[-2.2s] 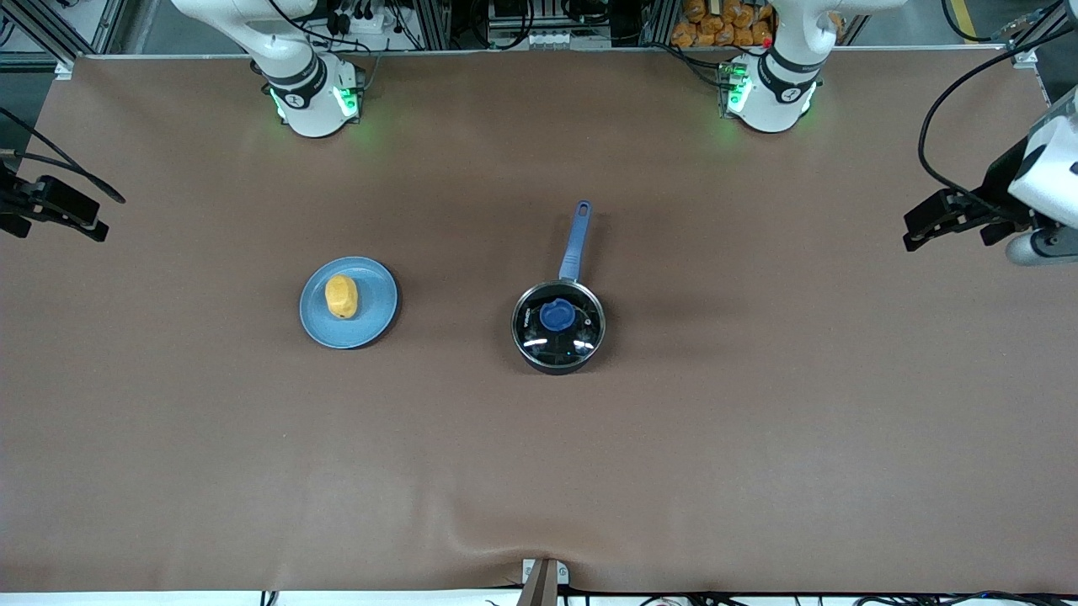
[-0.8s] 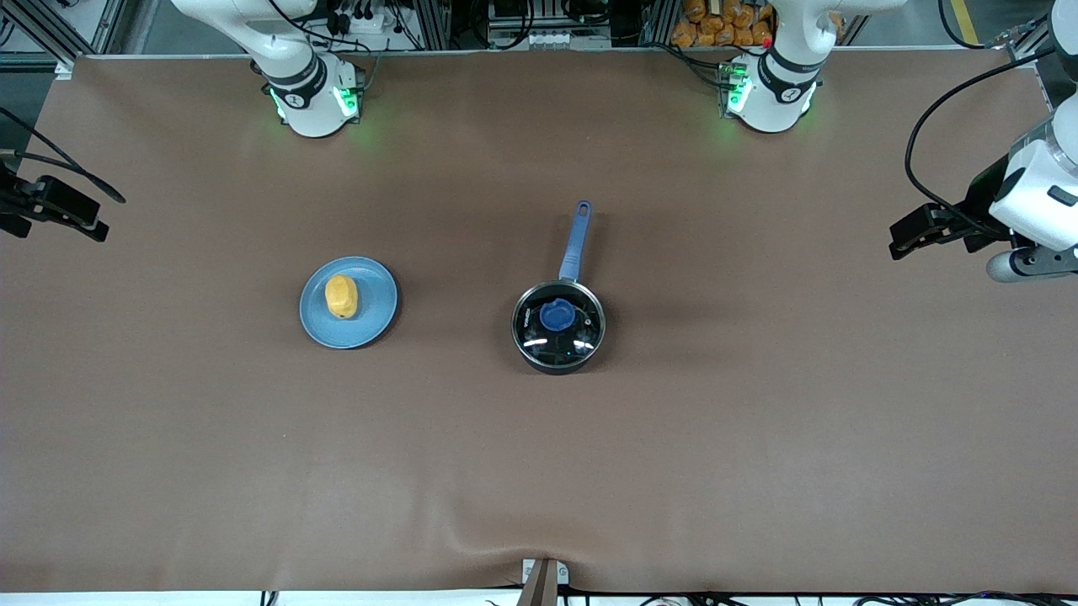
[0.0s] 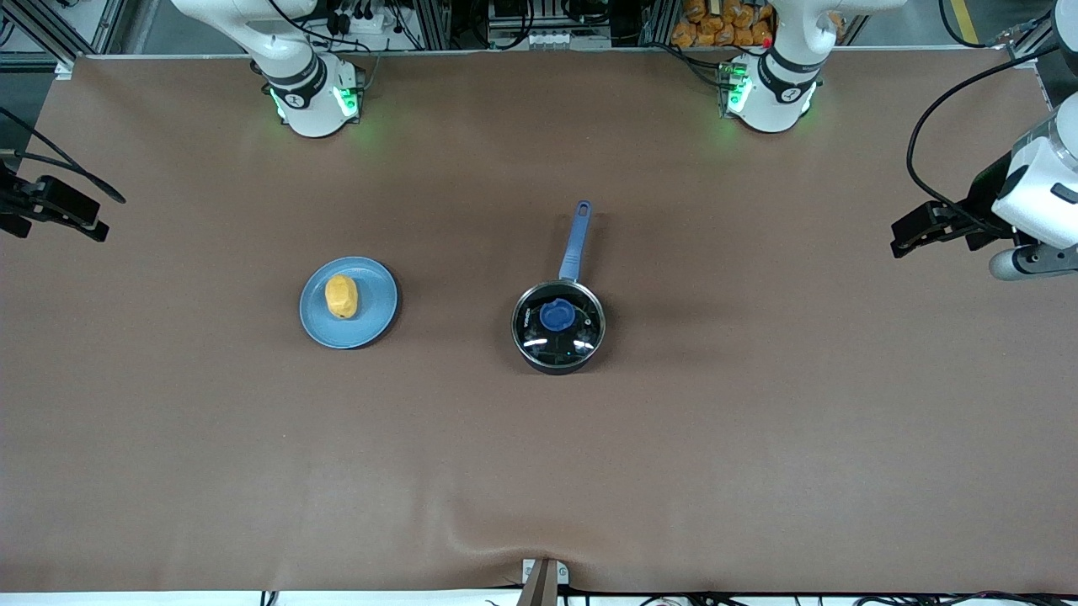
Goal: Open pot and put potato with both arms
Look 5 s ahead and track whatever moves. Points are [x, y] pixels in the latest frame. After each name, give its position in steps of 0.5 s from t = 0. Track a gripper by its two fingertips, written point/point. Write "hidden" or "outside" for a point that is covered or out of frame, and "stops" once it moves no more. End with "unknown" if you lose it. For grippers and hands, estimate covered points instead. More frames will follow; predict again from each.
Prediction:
robot's left gripper: [897, 252]/[966, 244] [889, 251]/[958, 245] [882, 251]/[951, 245] [881, 251]/[949, 245] [878, 251]/[946, 245] [876, 251]/[945, 245] [876, 251]/[944, 245] [835, 264]/[901, 261] [710, 306]/[769, 304] [578, 312]/[630, 303] [542, 312]/[592, 307]
robot's right gripper: [30, 231]/[102, 235] [30, 231]/[102, 235] [30, 231]/[102, 235] [30, 231]/[103, 235] [43, 232]/[115, 234] [68, 241]/[139, 240] [72, 246]/[143, 243] [71, 246]/[143, 243] [79, 248]/[151, 244] [90, 254]/[159, 250] [153, 280]/[214, 275]

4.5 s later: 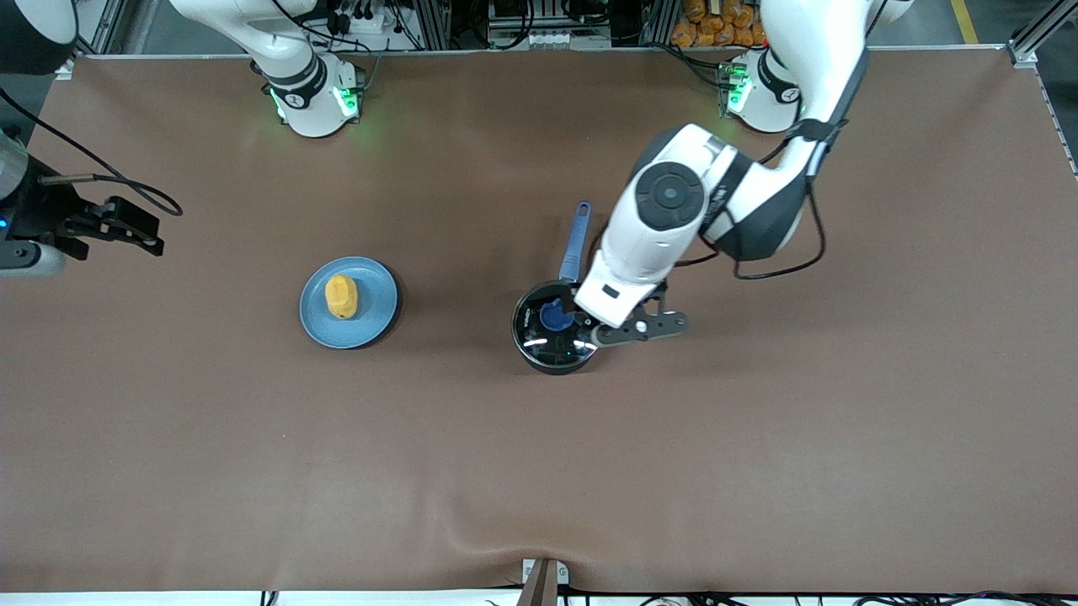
yellow potato: [342, 296] [342, 296] [342, 296] [342, 296] [342, 296] [342, 296] [341, 296] [332, 296] [315, 291] hidden hidden
glass lid with blue knob: [558, 325] [558, 325] [558, 325] [558, 325] [558, 325] [565, 325] [602, 329] [715, 347] [760, 368] [770, 385] [777, 398]
robot's left gripper: [579, 312]/[631, 303] [543, 312]/[593, 307] [528, 316]/[576, 311] [530, 318]/[578, 313] [536, 320]/[574, 316] [538, 321]/[572, 318] [570, 324]/[607, 319] [709, 346]/[749, 342] [749, 371]/[786, 366] [772, 395]/[804, 387] [768, 401]/[798, 394]
robot's right gripper: [89, 254]/[159, 250] [151, 280]/[213, 275] [254, 310]/[306, 299] [297, 313]/[343, 302] [308, 306]/[350, 294] [314, 311]/[355, 299] [325, 309]/[349, 302] [316, 310]/[341, 302] [309, 302]/[339, 293] [426, 292]/[456, 286] [511, 303]/[539, 300]

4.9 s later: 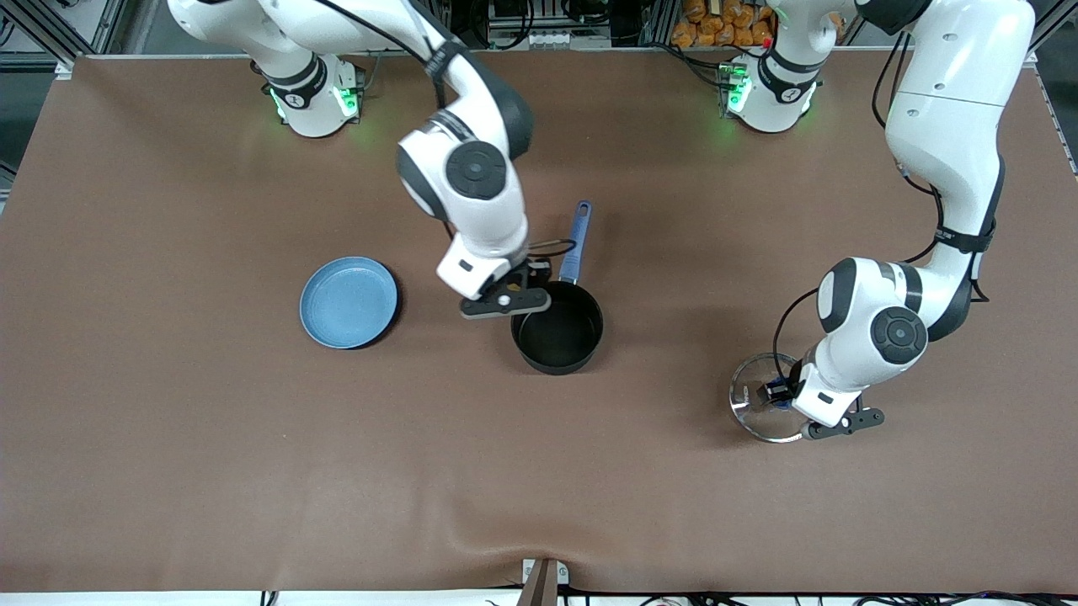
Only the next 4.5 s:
robot's left gripper: [766, 400]/[796, 393] [777, 411]/[822, 400] [811, 394]/[864, 381] [826, 336]/[883, 323] [842, 316]/[901, 302] [851, 314]/[909, 299] [867, 311]/[928, 301] [898, 266]/[964, 258] [906, 234]/[973, 227] [909, 203]/[977, 195]
robot's right gripper: [497, 298]/[526, 295] [537, 317]/[564, 315] [541, 329]/[566, 327] [538, 332]/[572, 329] [535, 333]/[582, 330] [458, 301]/[516, 304] [270, 262]/[339, 253] [124, 223]/[195, 219] [65, 214]/[133, 214] [73, 212]/[140, 211]

